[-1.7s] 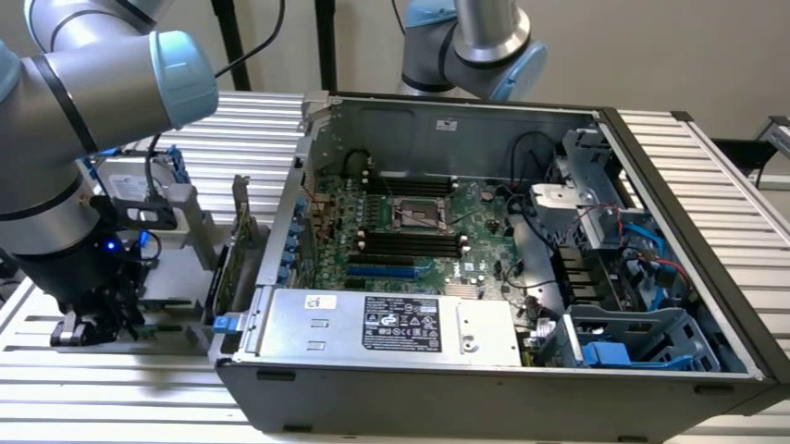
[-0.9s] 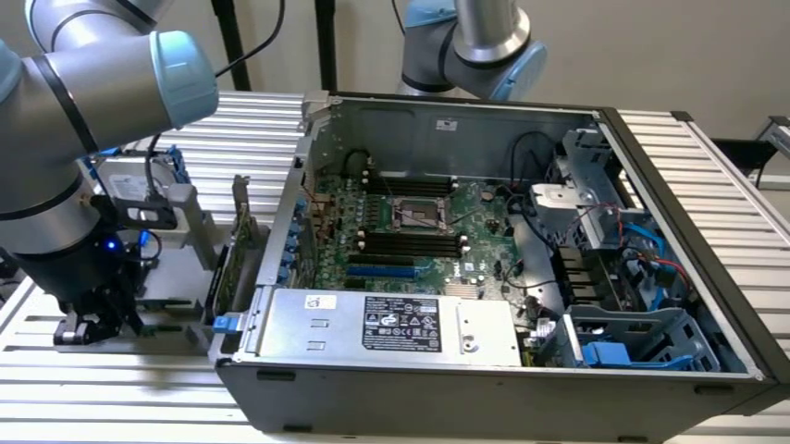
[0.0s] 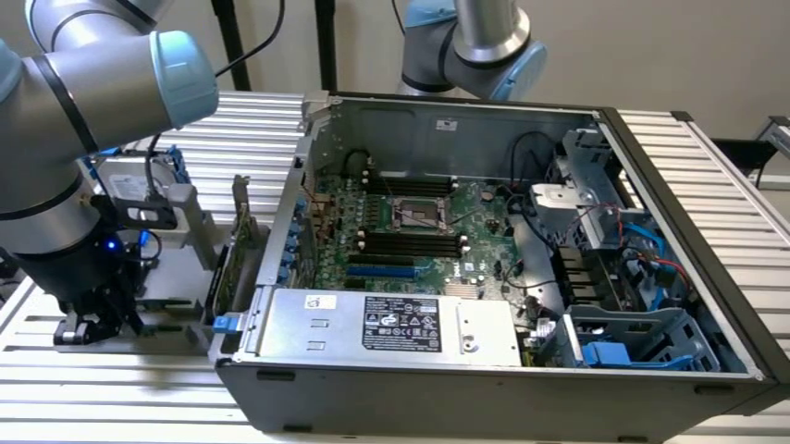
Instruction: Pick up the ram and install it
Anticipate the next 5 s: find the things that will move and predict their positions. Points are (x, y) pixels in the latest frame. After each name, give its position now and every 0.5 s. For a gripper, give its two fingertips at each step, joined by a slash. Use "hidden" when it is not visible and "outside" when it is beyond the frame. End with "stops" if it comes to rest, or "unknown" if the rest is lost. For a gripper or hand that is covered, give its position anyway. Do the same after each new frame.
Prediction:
green RAM stick: (125, 331) (125, 331) (123, 329) (117, 321) (110, 312) (102, 301) (96, 289) (92, 276) (92, 265) (98, 257) (106, 249)
gripper: (132, 329)/(131, 332) (132, 329)/(131, 331) (131, 326)/(129, 329) (126, 320)/(125, 323) (117, 311)/(116, 313) (108, 299)/(107, 302) (101, 286)/(99, 289) (97, 273)/(95, 276) (97, 262)/(96, 265) (102, 253)/(100, 256) (112, 247)/(110, 249)

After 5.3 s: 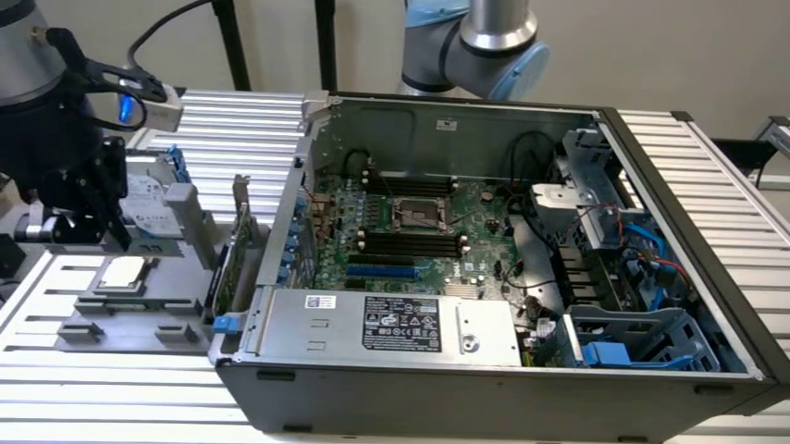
green RAM stick: (112, 247) (125, 239) (138, 232) (152, 227) (168, 218) (184, 210) (200, 201) (218, 195) (238, 193) (258, 191) (280, 190)
gripper: (119, 243)/(118, 246) (133, 237)/(131, 239) (148, 229)/(147, 232) (163, 221)/(162, 224) (179, 213)/(178, 216) (195, 205)/(194, 207) (211, 196)/(210, 199) (227, 191)/(226, 194) (246, 188)/(245, 191) (268, 186)/(268, 189) (291, 186)/(291, 188)

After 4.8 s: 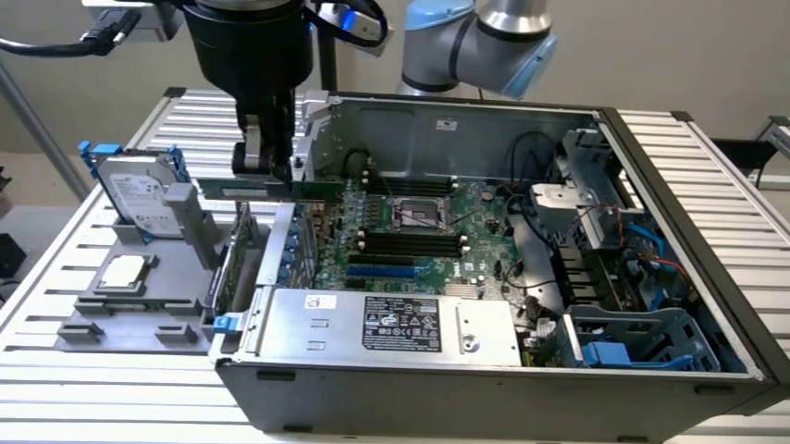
green RAM stick: (270, 190) (294, 189) (318, 188) (341, 187) (354, 181) (362, 176) (372, 172) (389, 171) (405, 173) (413, 174) (418, 174)
gripper: (282, 186)/(282, 189) (305, 185)/(305, 188) (330, 185)/(329, 187) (351, 183)/(351, 186) (364, 178)/(364, 181) (371, 172)/(371, 175) (380, 168)/(380, 170) (397, 168)/(397, 170) (415, 169)/(415, 171) (423, 169)/(423, 171) (426, 169)/(426, 171)

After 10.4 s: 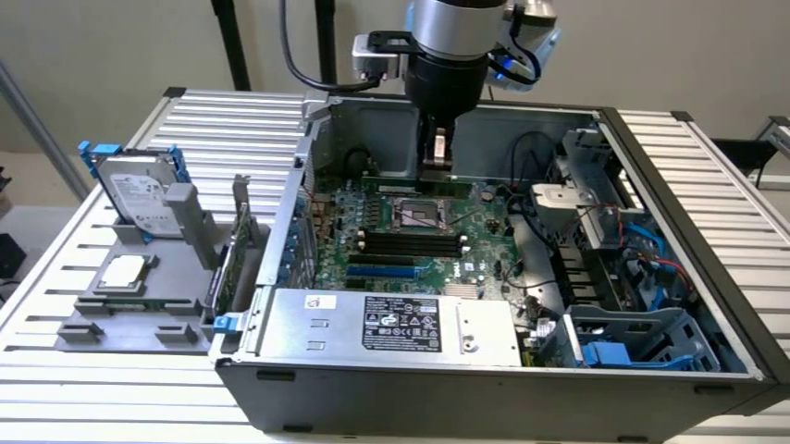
green RAM stick: (416, 187) (416, 193) (416, 199) (416, 204) (415, 210) (414, 215) (414, 221) (413, 227) (415, 229) (415, 233) (416, 236)
gripper: (422, 185)/(423, 187) (422, 190)/(422, 192) (422, 196)/(422, 198) (421, 201)/(421, 203) (420, 206)/(420, 208) (420, 212)/(420, 214) (419, 217)/(420, 219) (419, 222)/(419, 224) (419, 225)/(419, 227) (421, 228)/(421, 230) (421, 231)/(422, 233)

